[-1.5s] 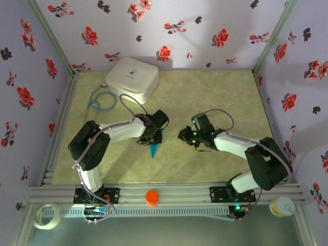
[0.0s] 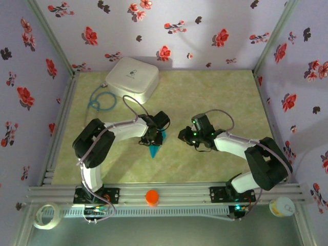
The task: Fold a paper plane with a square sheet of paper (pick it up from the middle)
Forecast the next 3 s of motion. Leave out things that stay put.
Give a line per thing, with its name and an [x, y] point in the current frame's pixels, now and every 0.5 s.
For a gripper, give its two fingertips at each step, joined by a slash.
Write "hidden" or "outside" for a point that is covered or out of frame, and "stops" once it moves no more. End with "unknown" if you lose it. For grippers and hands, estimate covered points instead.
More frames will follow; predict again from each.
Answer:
robot's left gripper: [153, 143]/[156, 144] [153, 143]/[159, 143] [155, 141]/[162, 140] [154, 138]/[162, 137] [141, 128]/[152, 127] [87, 124]/[105, 118] [90, 119]/[108, 117]
robot's right gripper: [179, 137]/[181, 138] [181, 134]/[183, 136] [187, 132]/[190, 133] [189, 132]/[191, 134] [204, 116]/[214, 120] [225, 118]/[239, 121] [223, 117]/[240, 121]

